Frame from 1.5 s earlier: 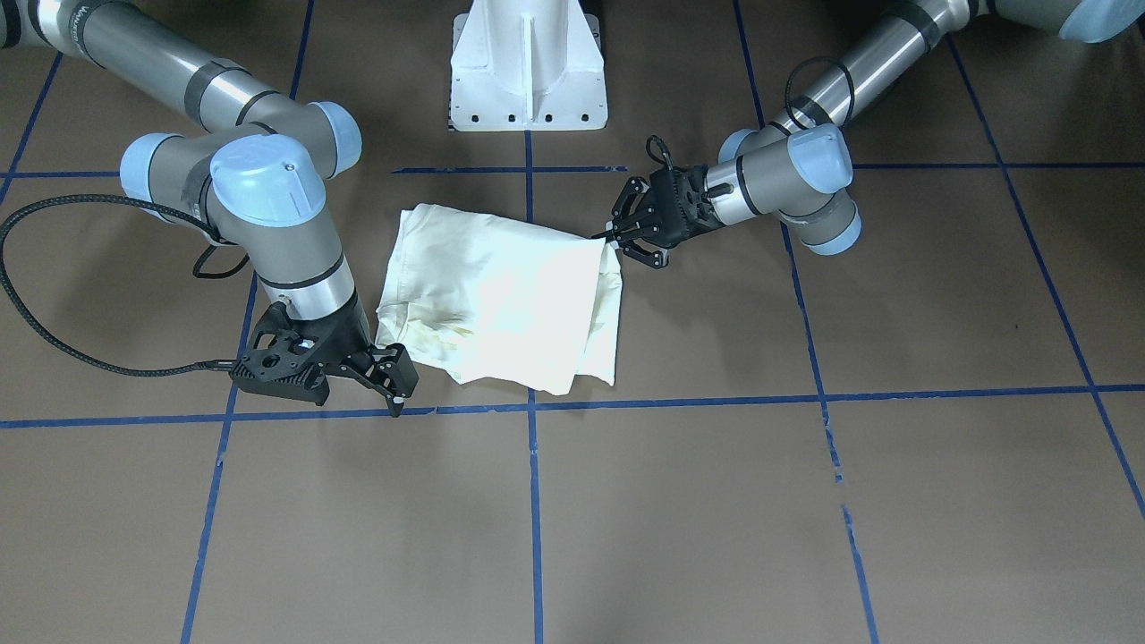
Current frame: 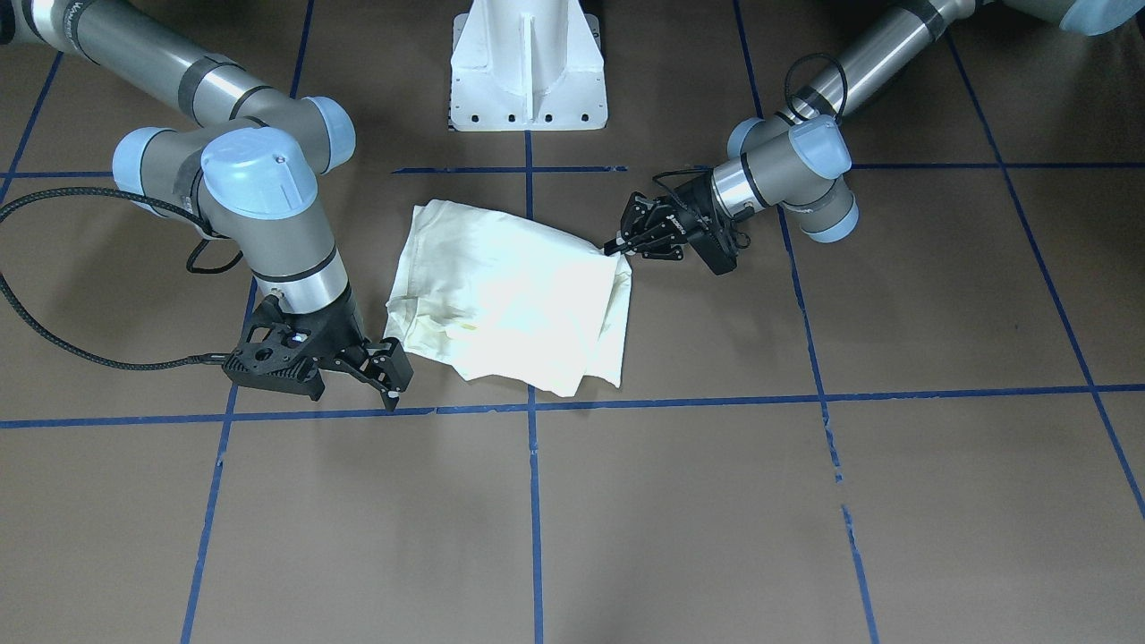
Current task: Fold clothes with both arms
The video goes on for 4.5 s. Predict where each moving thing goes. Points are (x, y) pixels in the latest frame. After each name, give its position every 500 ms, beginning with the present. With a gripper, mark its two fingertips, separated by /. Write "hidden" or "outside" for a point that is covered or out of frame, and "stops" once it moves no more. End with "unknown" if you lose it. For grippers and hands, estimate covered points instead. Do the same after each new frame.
robot's left gripper: (612, 256)/(611, 255) (620, 255)/(617, 252) (664, 282)/(635, 252) (777, 345)/(734, 306) (983, 405)/(919, 364) outside/(1119, 364) outside outside stops
robot's right gripper: (392, 405)/(323, 395) (391, 403)/(322, 394) (374, 404)/(305, 394) (252, 415)/(172, 412) (40, 395)/outside outside outside outside outside outside

